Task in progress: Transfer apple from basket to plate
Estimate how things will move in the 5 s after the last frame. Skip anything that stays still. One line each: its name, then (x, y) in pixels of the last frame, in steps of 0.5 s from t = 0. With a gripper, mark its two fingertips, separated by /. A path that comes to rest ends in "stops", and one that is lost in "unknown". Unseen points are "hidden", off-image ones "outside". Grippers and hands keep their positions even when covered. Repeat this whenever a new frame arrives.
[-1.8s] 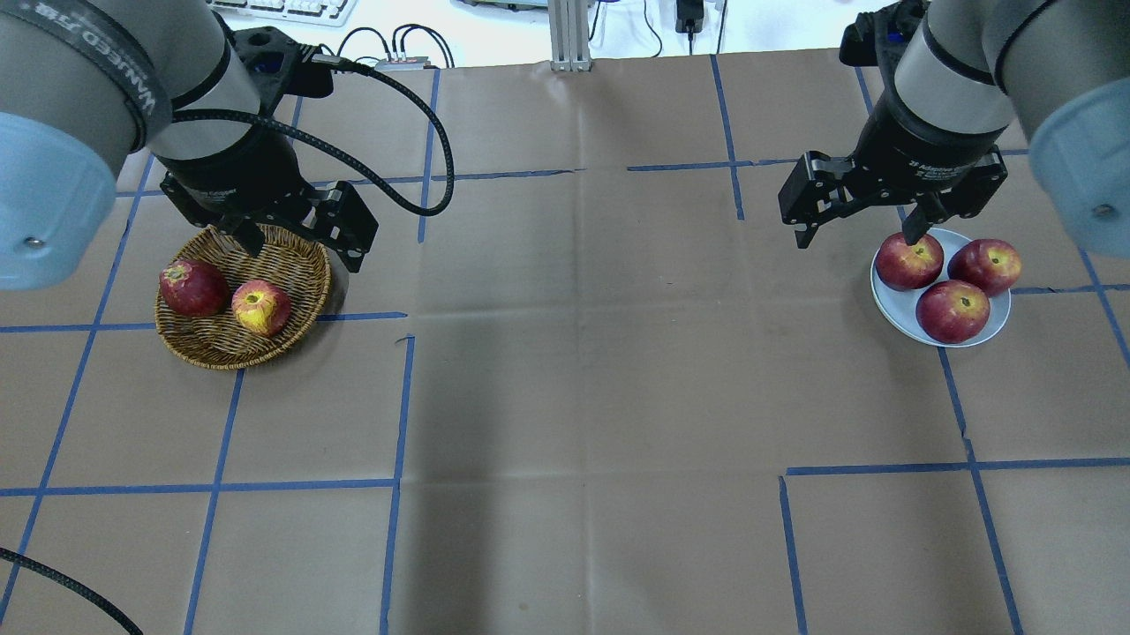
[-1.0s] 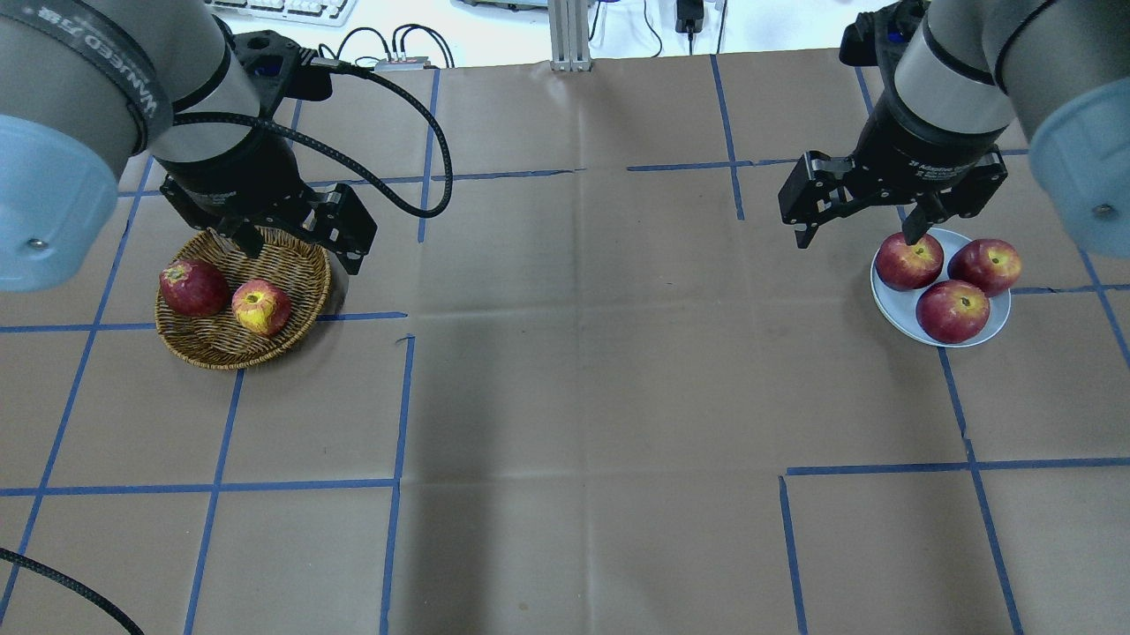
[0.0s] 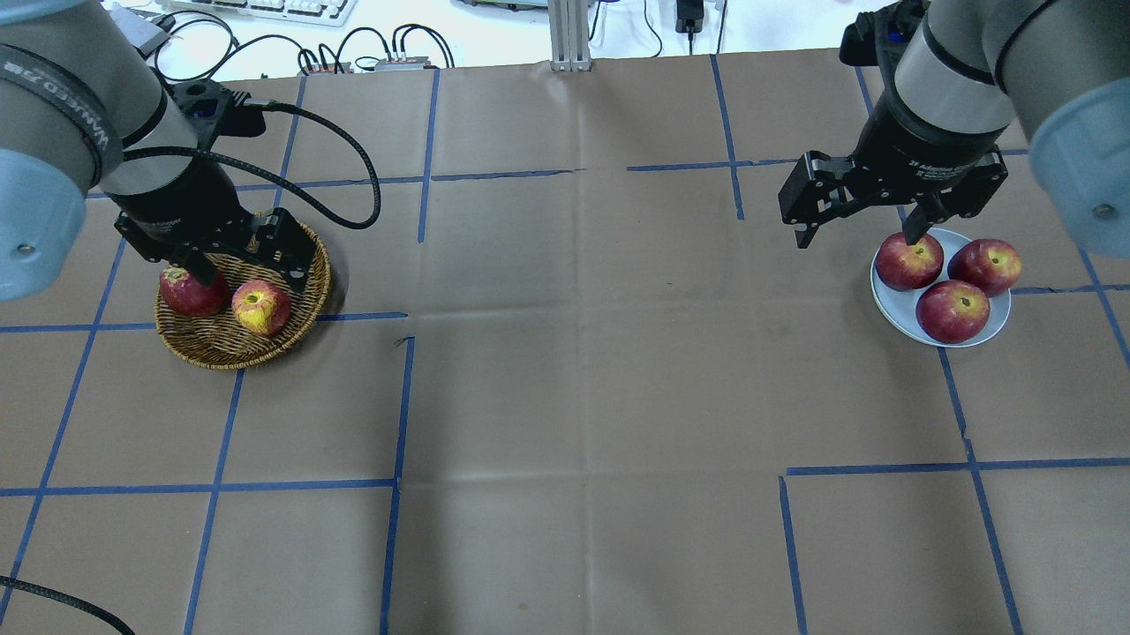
red-yellow apple: (261, 307) (261, 307) (261, 307) (261, 308) (261, 307) (276, 290) (291, 274) (371, 265) (496, 267) (558, 273) (581, 278)
robot's left gripper: (215, 276)/(299, 282) (201, 266)/(273, 278) (209, 262)/(266, 277) (228, 280)/(279, 293) (240, 302)/(289, 314) (247, 294)/(283, 303) (258, 273)/(290, 278) (356, 258)/(393, 259) (482, 262)/(519, 261) (555, 264)/(591, 264) (560, 274)/(597, 275)

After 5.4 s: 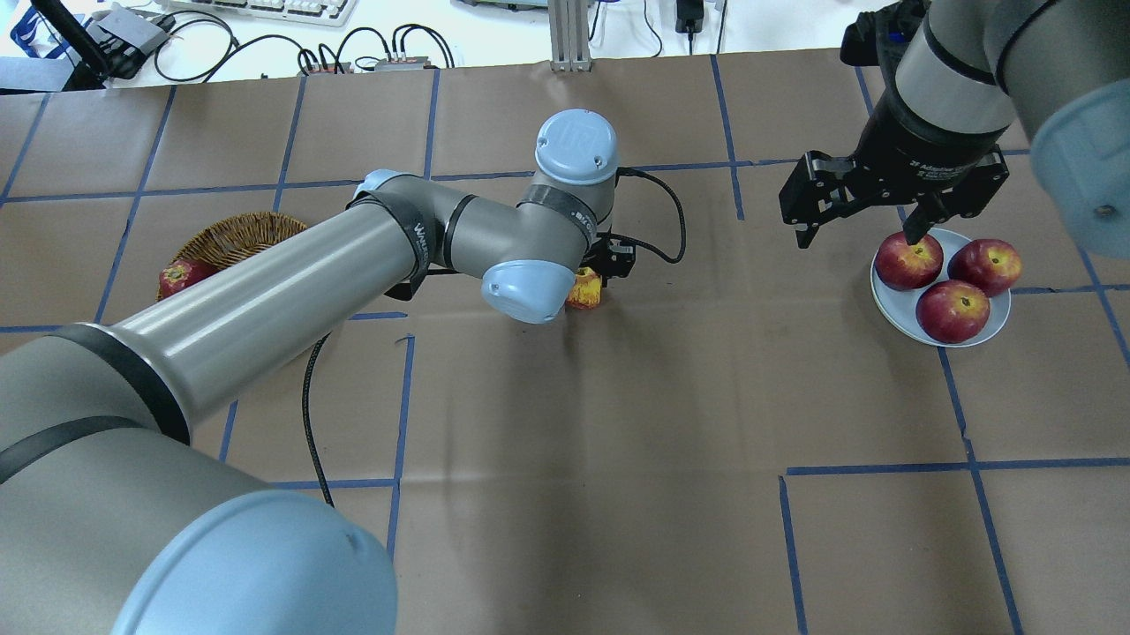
robot's left gripper: (557, 276)/(600, 278) (549, 265)/(610, 267) (513, 243)/(584, 247) (399, 234)/(483, 246) (306, 253)/(401, 274) (282, 267)/(375, 285) stops
robot's right gripper: (805, 238)/(903, 236) (805, 238)/(903, 236) (804, 239)/(903, 237) (802, 234)/(901, 231) (753, 210)/(848, 211) (611, 205)/(699, 206) (550, 219)/(628, 222) (546, 236)/(615, 238) (554, 262)/(617, 264) (558, 279)/(618, 282) (567, 281)/(608, 282)

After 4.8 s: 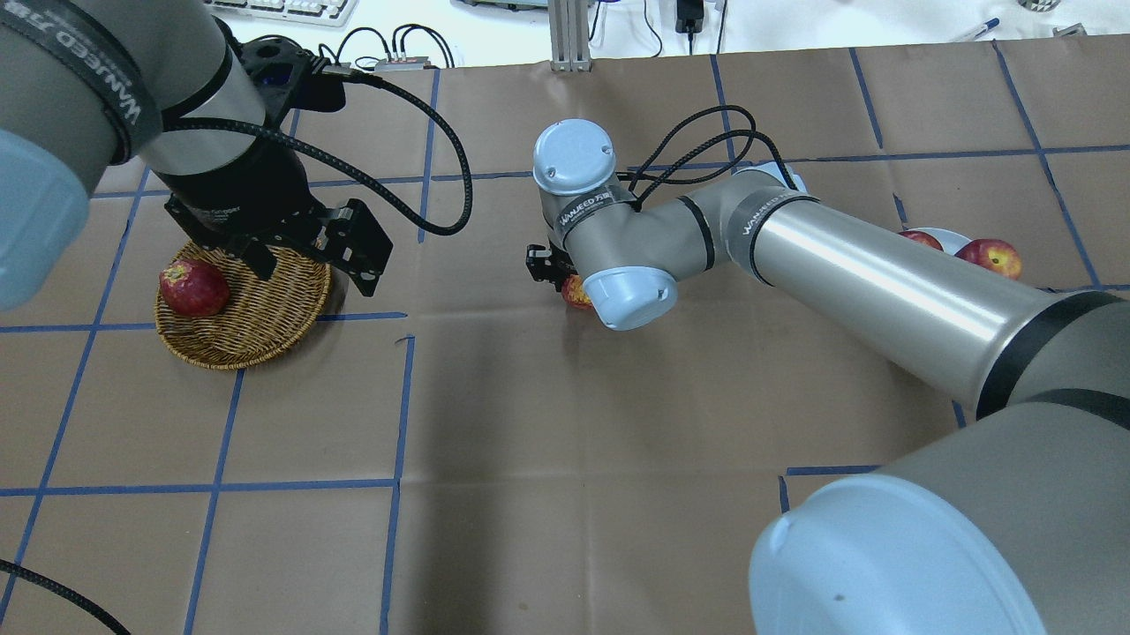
red-yellow apple: (581, 282) (593, 266) (643, 225) (807, 192) (947, 213) (994, 235) (986, 249) (985, 261) (980, 257) (976, 253) (973, 250)
robot's right gripper: (562, 282)/(614, 284) (570, 267)/(604, 269) (623, 222)/(661, 225) (784, 192)/(827, 191) (918, 218)/(961, 214) (962, 237)/(1002, 233) (951, 252)/(988, 248) (958, 262)/(995, 258) (961, 257)/(1004, 254) (956, 232)/(1027, 225) (930, 203)/(1012, 196)

